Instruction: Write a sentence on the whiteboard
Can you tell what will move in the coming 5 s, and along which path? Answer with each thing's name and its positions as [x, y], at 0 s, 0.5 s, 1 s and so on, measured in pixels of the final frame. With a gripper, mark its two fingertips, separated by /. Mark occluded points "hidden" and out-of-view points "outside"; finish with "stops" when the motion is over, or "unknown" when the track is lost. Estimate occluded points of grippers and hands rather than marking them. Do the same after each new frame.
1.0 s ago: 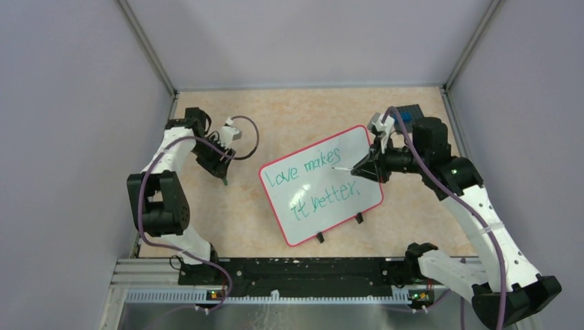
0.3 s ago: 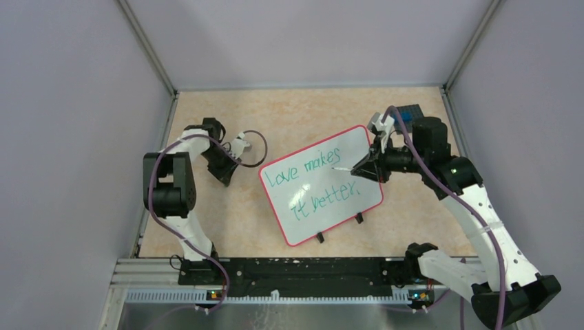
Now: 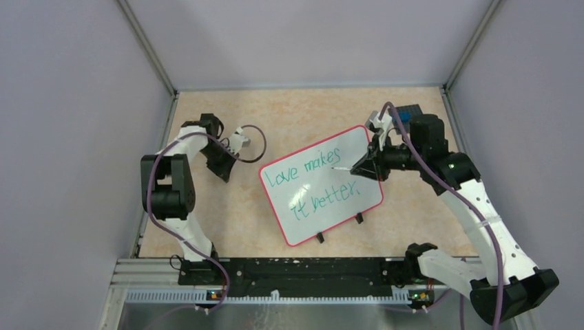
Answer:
white marker pen: [351, 170] [342, 161] [332, 152] [324, 150] [317, 148] [313, 147] [311, 149] [311, 149] [312, 148] [316, 146] [325, 143]
green marker cap: hidden hidden [282, 149] [281, 150] [281, 149] [283, 148] [284, 150] [288, 150] [290, 149] [295, 146] [306, 142]
robot's left gripper: [226, 179]/[227, 180] [229, 103]/[231, 104] [285, 146]/[285, 148] [284, 151]/[283, 153] [284, 148]/[284, 150] [287, 149]/[286, 150] [287, 150]/[287, 151] [292, 150]/[292, 151] [296, 148]/[296, 150] [296, 149]/[296, 150] [276, 106]/[283, 126]
robot's right gripper: [352, 168]/[352, 168] [344, 154]/[345, 153] [334, 150]/[334, 150] [324, 151]/[324, 151] [319, 148]/[318, 148] [315, 149]/[315, 148] [314, 150]/[314, 150] [310, 150]/[310, 150] [305, 149]/[305, 148] [305, 149]/[305, 149] [324, 143]/[325, 143]

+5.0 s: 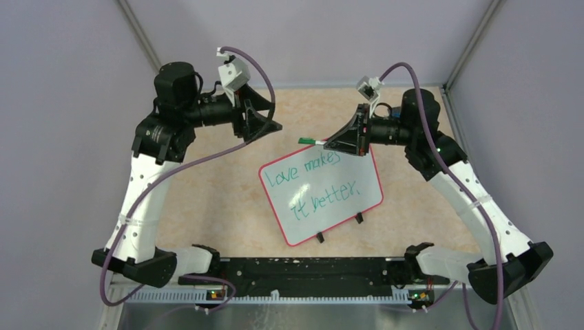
white marker pen: [326, 143] hidden hidden hidden hidden hidden [217, 165] [221, 176] [225, 180] stops
green marker cap: [307, 141] hidden hidden hidden hidden hidden [210, 179] [214, 189] [220, 193] stops
robot's left gripper: [275, 106]/[283, 125] [318, 143]/[318, 162] [315, 145]/[314, 158] [318, 155]/[318, 156] [289, 124]/[289, 124] [219, 121]/[219, 121] [216, 174]/[216, 174] [220, 184]/[221, 184] [220, 187]/[227, 187] [209, 173]/[229, 176] [200, 118]/[223, 123]
robot's right gripper: [324, 144]/[325, 143] [323, 156]/[323, 156] [322, 157]/[323, 157] [322, 157]/[322, 156] [331, 140]/[337, 134] [352, 131]/[362, 125] [365, 146]/[378, 137] [368, 159]/[383, 148] [367, 161]/[383, 150] [367, 161]/[383, 150] [393, 131]/[412, 125]

